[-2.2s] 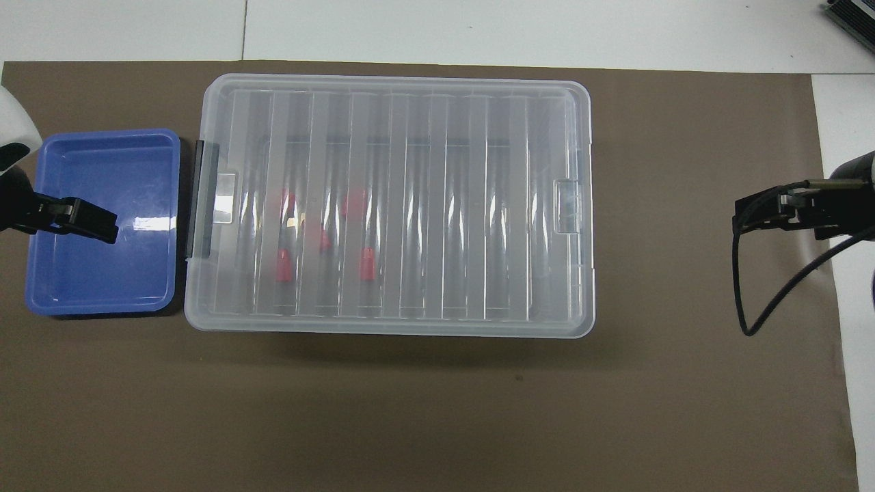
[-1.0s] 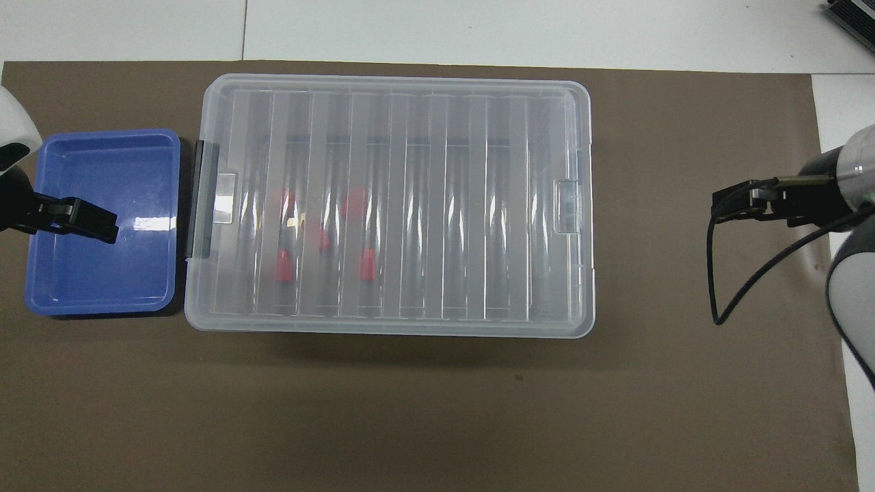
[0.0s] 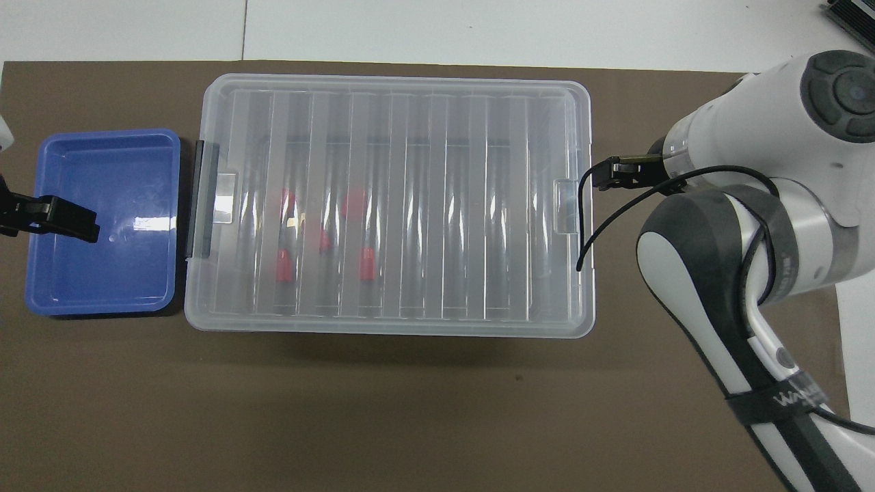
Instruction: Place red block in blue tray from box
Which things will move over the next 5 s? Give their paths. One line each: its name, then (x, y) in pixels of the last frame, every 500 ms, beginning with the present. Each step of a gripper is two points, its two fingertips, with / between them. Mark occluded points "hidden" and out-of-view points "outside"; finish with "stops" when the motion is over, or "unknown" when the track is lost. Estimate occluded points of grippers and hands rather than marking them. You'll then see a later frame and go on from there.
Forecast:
clear plastic box lid: (394, 204) (394, 204) (394, 204) (409, 204) (433, 204) (459, 204) (487, 204) (537, 205) (548, 206) stops
robot's left gripper: (89, 232)/(14, 227) (91, 232)/(16, 226) (90, 219)/(14, 213) (91, 217)/(16, 211) (103, 199)/(27, 200) (190, 168)/(122, 185) (265, 152)/(207, 174) (283, 156)/(232, 183) (305, 191)/(259, 218) (320, 205)/(276, 230) (335, 212)/(294, 236)
robot's right gripper: (657, 187)/(601, 185) (630, 190)/(578, 189) (626, 199)/(575, 198) (633, 198)/(582, 197) (665, 191)/(614, 194) (701, 187)/(650, 194) (735, 185)/(686, 195) (768, 186)/(720, 202) (772, 186)/(724, 202) (767, 189)/(709, 199) (770, 207)/(705, 207)

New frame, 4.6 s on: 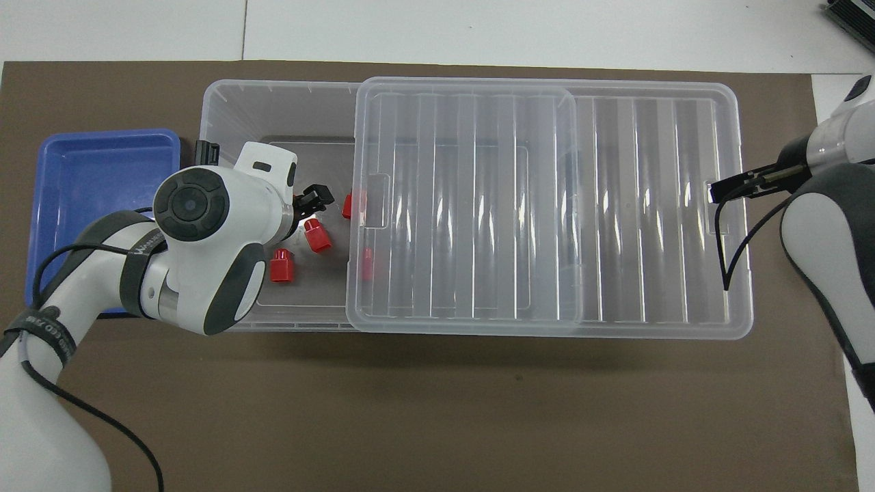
red block: (317, 235) (317, 235) (317, 235) (317, 235) (311, 234) (270, 226) (179, 214) (78, 210) (73, 216) (115, 221) (122, 224)
robot's left gripper: (323, 205)/(281, 231) (333, 213)/(291, 236) (333, 218)/(290, 238) (327, 221)/(298, 235) (318, 224)/(302, 231) (284, 207)/(264, 216) (146, 195)/(119, 200) (48, 193)/(22, 193) (89, 207)/(68, 208) (125, 210)/(106, 211) (130, 211)/(112, 211)
robot's right gripper: (763, 191)/(702, 197) (778, 210)/(712, 208) (800, 226)/(729, 223) (800, 225)/(727, 223) (803, 226)/(730, 222) (805, 227)/(731, 223) (811, 229)/(738, 224) (823, 202)/(758, 195) (807, 193)/(753, 190) (790, 196)/(746, 195) (745, 193)/(745, 193)

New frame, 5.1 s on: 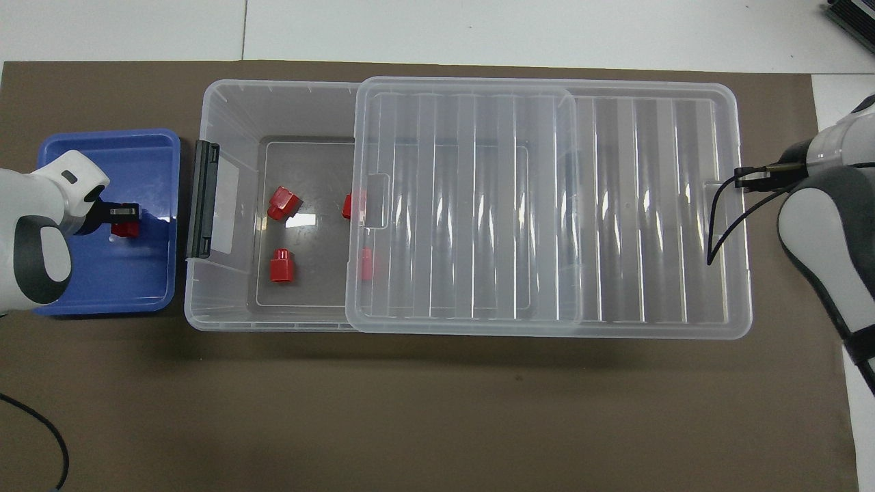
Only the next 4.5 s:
clear plastic box lid: (547, 206) (498, 205) (448, 205) (411, 204) (393, 203) (386, 202) stops
robot's left gripper: (134, 213)/(116, 214) (136, 214)/(118, 215) (141, 214)/(111, 215) (136, 212)/(103, 213) (85, 199)/(32, 199) (60, 206)/outside (56, 218)/outside (110, 222)/(37, 207) (122, 213)/(47, 199) (127, 208)/(51, 193)
robot's right gripper: (737, 191)/(737, 191) (694, 188)/(693, 188) (646, 190)/(646, 190) (606, 197)/(605, 197) (593, 200)/(592, 200) (635, 187)/(610, 191) (744, 189)/(684, 188) (793, 202)/(724, 197) (811, 212)/(737, 207) (806, 227)/(732, 222)

